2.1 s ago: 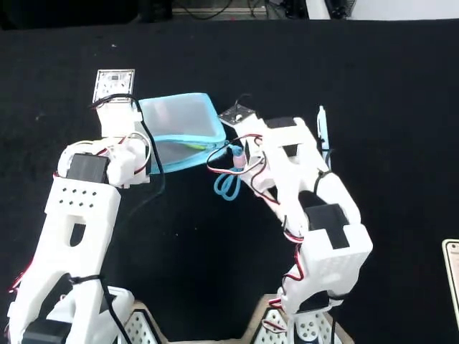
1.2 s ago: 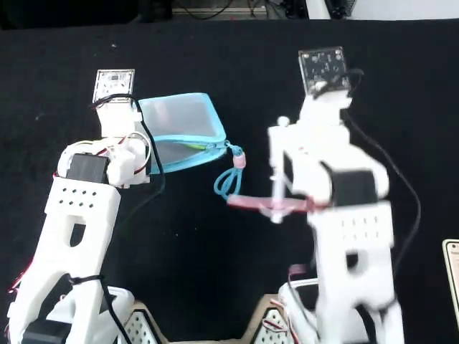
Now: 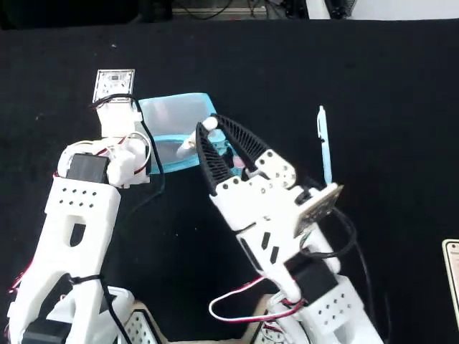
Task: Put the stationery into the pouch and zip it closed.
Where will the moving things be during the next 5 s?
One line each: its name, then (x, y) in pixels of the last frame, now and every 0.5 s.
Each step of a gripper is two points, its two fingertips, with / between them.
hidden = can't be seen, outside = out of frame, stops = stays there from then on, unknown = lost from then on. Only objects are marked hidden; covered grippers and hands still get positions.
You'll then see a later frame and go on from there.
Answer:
blue mesh zipper pouch: (176, 133) (176, 133) (176, 133) (176, 133) (176, 133) (176, 133) (176, 133) (176, 130) (175, 117) (174, 109) (172, 107)
cream and lilac pen: (195, 139) (184, 145) (174, 147) (166, 148) (166, 148) (166, 148) (164, 142) (163, 133) (165, 120) (166, 114) (162, 113)
left gripper: (135, 149)/(131, 149) (135, 149)/(131, 149) (135, 149)/(131, 149) (135, 149)/(131, 149) (135, 149)/(131, 149) (135, 149)/(131, 149) (133, 140)/(129, 140) (132, 127)/(128, 127) (131, 113)/(127, 113) (128, 105)/(123, 105) (120, 104)/(116, 104)
right gripper: (199, 124)/(214, 115) (194, 142)/(206, 133) (190, 158)/(212, 142) (201, 165)/(233, 145) (276, 132)/(312, 128) (304, 140)/(335, 140) (309, 148)/(339, 150) (311, 152)/(340, 157) stops

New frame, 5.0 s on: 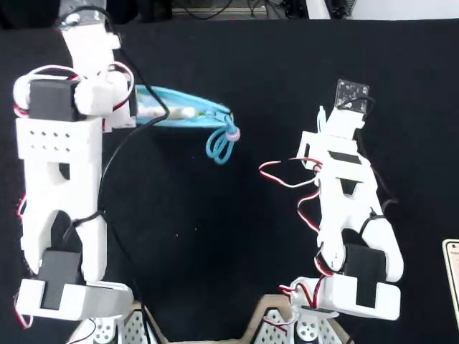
blue mesh zipper pouch: (172, 107) (168, 123) (165, 125) (160, 130) (159, 132) (160, 134) (160, 136) (161, 137) stops
cream and lilac pen: (162, 113) (161, 123) (157, 126) (152, 131) (151, 134) (151, 140) (149, 141) (150, 142) stops
left gripper: (120, 104)/(116, 104) (122, 113)/(118, 113) (117, 115)/(112, 115) (111, 124)/(107, 124) (111, 126)/(106, 126) (111, 133)/(107, 133) (112, 135)/(107, 135) (114, 135)/(109, 135) stops
right gripper: (311, 152)/(340, 157) (311, 152)/(340, 157) (311, 152)/(340, 157) (306, 144)/(332, 147) (268, 134)/(287, 133) (190, 139)/(203, 134) (169, 139)/(179, 133) (181, 136)/(190, 131) (199, 133)/(207, 128) (164, 177)/(171, 171) (166, 133)/(180, 126)

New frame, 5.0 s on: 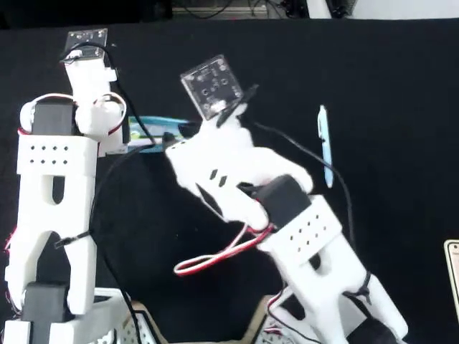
light blue pen: (325, 146) (325, 146) hidden hidden hidden (324, 149) (304, 165) (293, 201) (295, 216) (293, 213) (291, 208)
right gripper: (166, 133)/(180, 126) (188, 136)/(202, 129) (270, 112)/(288, 107) (314, 109)/(335, 110) (319, 116)/(334, 118) (318, 126)/(327, 127) (297, 142)/(306, 142) (280, 178)/(290, 174) (281, 192)/(291, 188) (279, 191)/(287, 187) (278, 187)/(286, 184)

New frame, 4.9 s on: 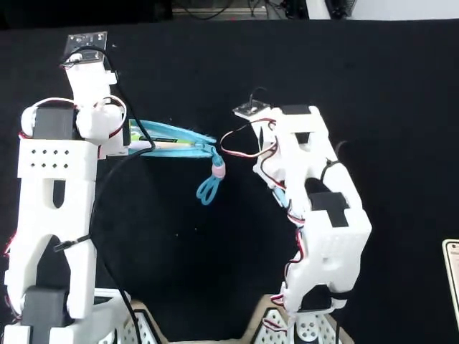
light blue pen: (290, 211) (293, 197) (254, 156) (203, 129) (190, 115) (198, 120) (184, 134) (174, 138) (167, 138) (163, 138) hidden
right gripper: (277, 189)/(285, 186) (280, 180)/(289, 176) (240, 125)/(256, 119) (191, 108)/(210, 97) (181, 95)/(201, 85) (195, 102)/(215, 94) (181, 125)/(199, 115) (169, 133)/(184, 123) (161, 136)/(175, 126) (156, 141)/(171, 130) (159, 154)/(174, 143)

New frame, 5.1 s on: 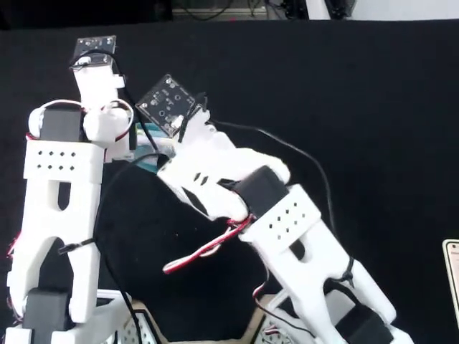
right gripper: (160, 156)/(175, 145) (180, 157)/(191, 149) (174, 151)/(183, 144) (165, 149)/(173, 143) (156, 147)/(164, 142) (160, 144)/(168, 139) (177, 146)/(188, 139) (197, 152)/(214, 141) (217, 157)/(239, 144) (219, 160)/(244, 142) (216, 169)/(242, 150)

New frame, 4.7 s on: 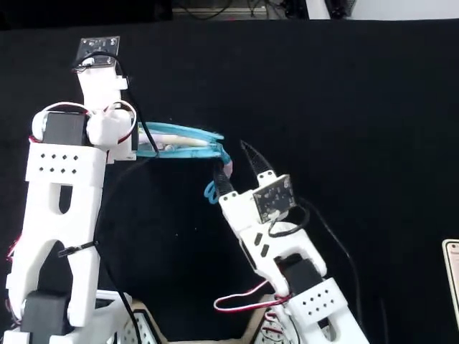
blue mesh zipper pouch: (171, 140) (171, 140) (171, 140) (171, 140) (171, 141) (171, 141) (171, 140) (169, 131) (167, 125) (166, 121) (164, 118)
cream and lilac pen: (172, 140) (172, 140) (172, 140) (172, 140) (172, 140) (172, 140) (172, 139) (172, 132) (172, 126) (172, 120) (172, 114)
left gripper: (126, 140)/(122, 140) (126, 140)/(122, 140) (126, 140)/(122, 140) (126, 140)/(122, 140) (126, 140)/(122, 140) (126, 140)/(122, 140) (126, 139)/(122, 139) (123, 129)/(118, 129) (118, 130)/(108, 129) (112, 134)/(95, 132) (107, 139)/(83, 135)
right gripper: (216, 161)/(241, 140) (216, 174)/(242, 157) (220, 163)/(235, 148) (229, 156)/(242, 152) (202, 177)/(229, 167) (209, 178)/(230, 169) (230, 162)/(245, 156) (230, 138)/(242, 132) (227, 126)/(239, 119) (225, 117)/(237, 110) (223, 108)/(236, 101)

